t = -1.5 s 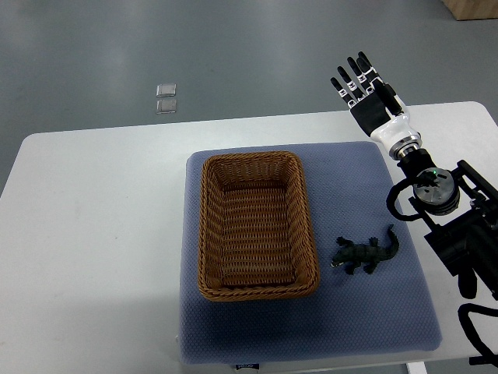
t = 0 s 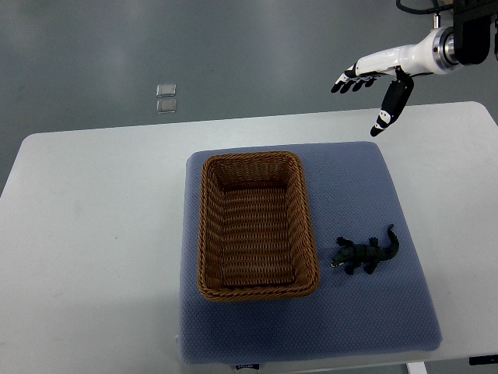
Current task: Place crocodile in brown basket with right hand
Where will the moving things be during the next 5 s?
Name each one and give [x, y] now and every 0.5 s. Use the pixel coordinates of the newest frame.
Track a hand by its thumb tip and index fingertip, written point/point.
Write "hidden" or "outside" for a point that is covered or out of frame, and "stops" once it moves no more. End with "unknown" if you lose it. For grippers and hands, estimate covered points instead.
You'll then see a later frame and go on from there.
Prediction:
dark green toy crocodile: [365, 252] [365, 252] [365, 252] [365, 252] [365, 252] [365, 252] [365, 252] [366, 256] [373, 228] [386, 199] [381, 177]
black and white robot hand: [373, 134]/[334, 90] [401, 192]/[360, 150] [401, 239]/[360, 199] [383, 259]/[341, 218] [376, 265]/[337, 222] [378, 269]/[341, 225] [376, 274]/[341, 231] [377, 266]/[348, 242] [385, 238]/[355, 217] [400, 207]/[368, 186] [399, 184]/[363, 162]

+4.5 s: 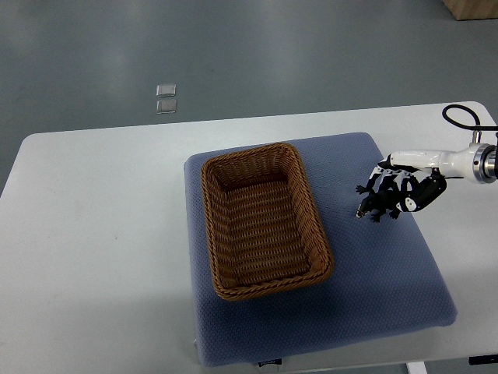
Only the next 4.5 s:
dark green toy crocodile: [386, 199] [381, 177] [349, 145] [302, 166] [256, 187] [259, 200] [261, 212] [262, 217] stops
black and white robot hand: [400, 206]/[368, 185] [399, 184]/[363, 162] [366, 150]/[331, 129] [317, 170]/[287, 149] [268, 189]/[242, 168] [272, 188]/[243, 157] [276, 187]/[243, 146] [311, 122]/[283, 79] [352, 68]/[333, 30] [374, 90]/[360, 62]

